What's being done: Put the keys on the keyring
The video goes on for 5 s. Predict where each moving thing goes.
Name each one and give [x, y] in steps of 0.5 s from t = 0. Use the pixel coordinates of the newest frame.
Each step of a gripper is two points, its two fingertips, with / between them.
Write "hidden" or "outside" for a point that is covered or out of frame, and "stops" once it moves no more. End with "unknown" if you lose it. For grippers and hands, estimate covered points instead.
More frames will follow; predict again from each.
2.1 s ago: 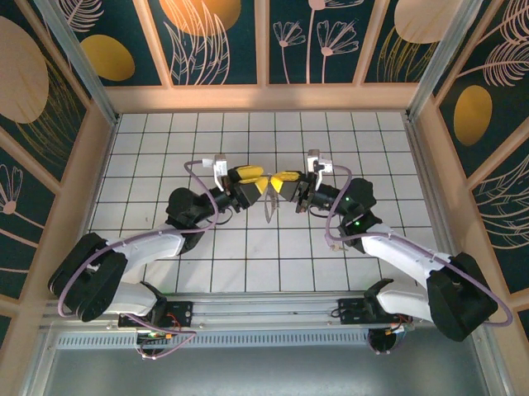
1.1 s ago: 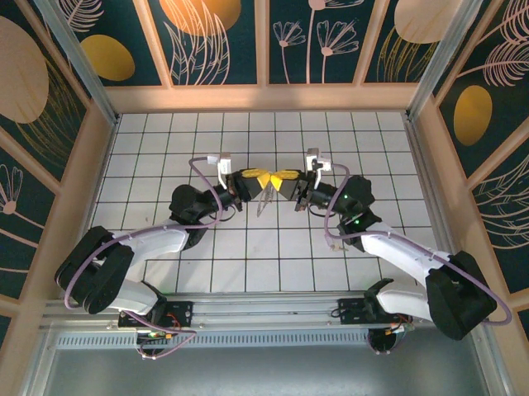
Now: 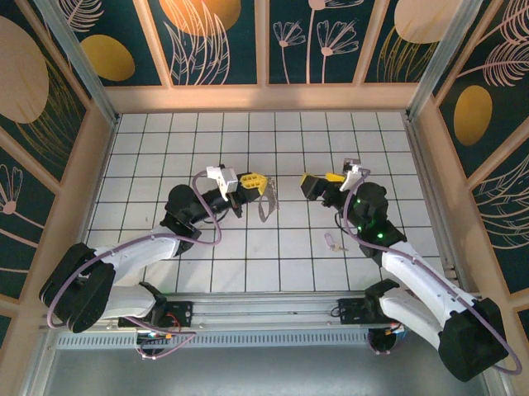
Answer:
large metal keyring with small rings: [268, 200] [267, 205] [275, 207] [279, 210] [275, 214] [274, 215] [275, 216] [277, 215] [280, 213] [280, 209] [280, 208]
robot's left gripper: [266, 179]/[266, 179] [265, 183]/[265, 183] [272, 187]/[272, 187] [277, 194]/[277, 194] [277, 199]/[277, 199] [278, 196]/[278, 196] [278, 197]/[278, 197] [277, 196]/[277, 196] [278, 189]/[278, 194] [278, 183]/[279, 192] [281, 185]/[281, 192]
robot's right gripper: [305, 175]/[326, 175] [313, 177]/[337, 181] [312, 178]/[335, 181] [308, 178]/[321, 173] [300, 195]/[303, 187] [284, 202]/[285, 195] [281, 202]/[282, 195] [279, 198]/[279, 198] [284, 192]/[284, 192] stops

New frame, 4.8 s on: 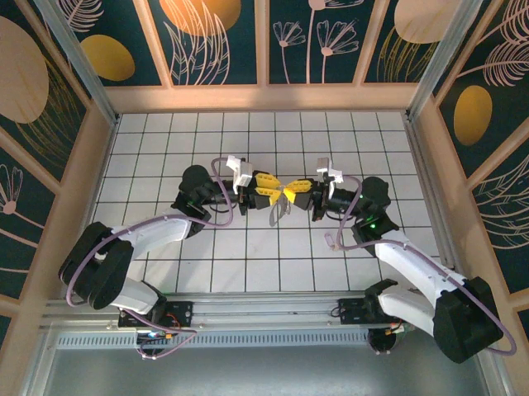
large metal keyring with small rings: [279, 207] [280, 209] [280, 209] [282, 207] [275, 199] [272, 200] stops
robot's left gripper: [280, 184]/[281, 192] [281, 185]/[281, 192] [283, 187]/[283, 189] [283, 186]/[283, 186] [274, 179]/[274, 179] [269, 180]/[269, 180] stops
robot's right gripper: [286, 189]/[286, 189] [286, 189]/[286, 189] [285, 188]/[285, 188] [291, 191]/[296, 176] [318, 175]/[333, 171] [333, 196]/[349, 205] [323, 234]/[335, 240] [332, 237]/[341, 243] [331, 244]/[338, 249] [325, 238]/[329, 241] [316, 221]/[320, 223]

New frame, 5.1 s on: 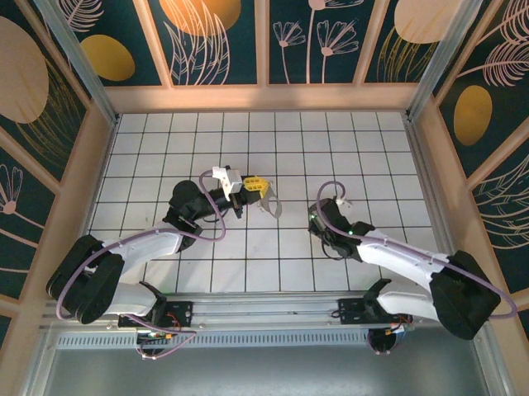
key with pink tag: hidden hidden hidden hidden hidden hidden hidden hidden [303, 197] [304, 210] [306, 222]
robot's right gripper: [317, 220]/[322, 223] [319, 233]/[326, 237] [322, 235]/[327, 239] [321, 236]/[326, 239] [323, 235]/[326, 236] [324, 234]/[324, 235] [324, 221]/[324, 221] [315, 189]/[315, 189] [307, 185]/[307, 185] [306, 194]/[306, 194] [313, 208]/[313, 208]

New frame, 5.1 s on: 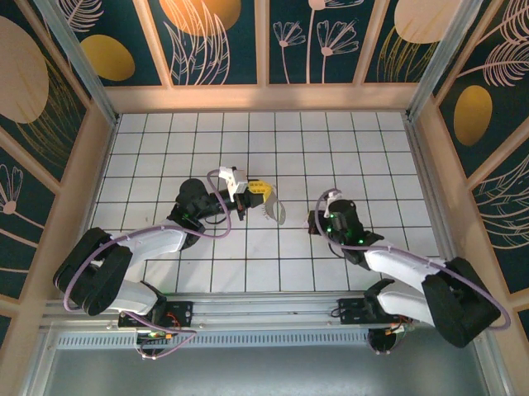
key with pink tag: [307, 224] [299, 234] [298, 237] [298, 237] [301, 225] [304, 214] [307, 203] [299, 197] [293, 193] [286, 196] [284, 196]
robot's left gripper: [271, 188]/[271, 188] [271, 188]/[271, 188] [270, 189]/[270, 189] [270, 189]/[270, 189] [270, 189]/[270, 189] [269, 188]/[269, 188] [269, 189]/[269, 189] [272, 189]/[272, 189] [279, 191]/[279, 191] stops
robot's right gripper: [311, 213]/[311, 213] [305, 220]/[305, 220] [302, 222]/[303, 222] [300, 222]/[304, 222] [299, 223]/[303, 224] [303, 223]/[303, 223] [308, 196]/[308, 196] [297, 193]/[297, 193] [295, 188]/[295, 188] [287, 191]/[287, 191] [285, 189]/[285, 189]

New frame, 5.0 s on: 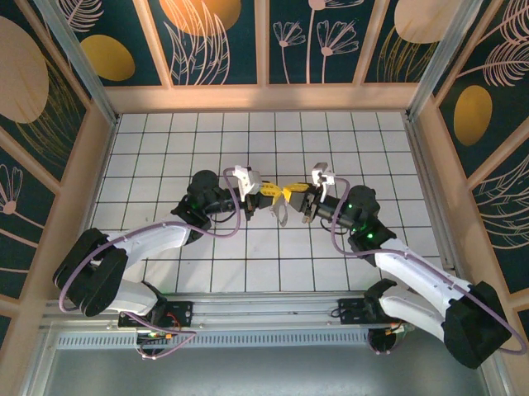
large metal keyring with small rings: [279, 209] [281, 207] [280, 206] [280, 206] [280, 204] [279, 202] [280, 199] [280, 195] [280, 193] [281, 193] [282, 188]
key with pink tag: [284, 196] [285, 195] [285, 195] [285, 195] [286, 195] [286, 194] [286, 189] [286, 184] stops
robot's left gripper: [281, 192]/[281, 192] [281, 191]/[281, 191] [281, 189]/[281, 189] [282, 188]/[282, 188] [285, 188]/[285, 188] [284, 180]/[284, 180] [284, 173]/[284, 173] stops
robot's right gripper: [285, 189]/[285, 189] [288, 186]/[288, 186] [287, 189]/[287, 189] [294, 190]/[300, 185] [303, 186]/[310, 181] [300, 181]/[306, 175] [296, 177]/[301, 170] [288, 174]/[289, 172] [291, 179]/[291, 179] [287, 182]/[287, 182] [292, 184]/[299, 175]

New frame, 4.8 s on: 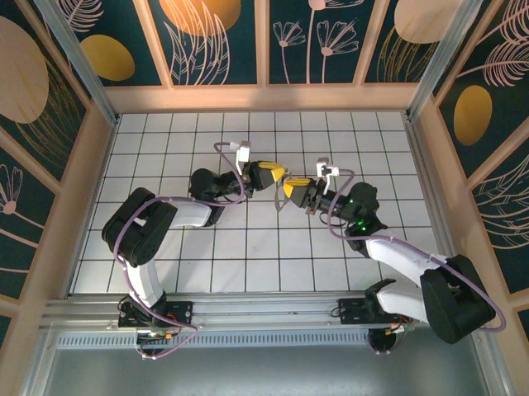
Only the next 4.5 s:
large metal keyring with small rings: [282, 193] [283, 181] [280, 179] [281, 183] [278, 182] [276, 180] [279, 174] [278, 171] [276, 169] [274, 168]
key with pink tag: [287, 182] [286, 177] [283, 172] [284, 175] [283, 175] [283, 175] [286, 171] [286, 167] [283, 165] [280, 162]
robot's left gripper: [284, 169]/[284, 169] [283, 166]/[283, 166] [281, 161]/[281, 161] [281, 161]/[281, 161] [281, 161]/[281, 161] [280, 160]/[280, 160] [267, 150]/[268, 152] [270, 139]/[272, 143] [271, 134]/[272, 138] [273, 139]/[273, 143]
robot's right gripper: [285, 185]/[287, 183] [297, 179]/[306, 170] [295, 167]/[301, 163] [286, 163]/[290, 160] [286, 163]/[287, 161] [285, 161]/[285, 161] [289, 155]/[289, 155] [282, 146]/[282, 146] stops

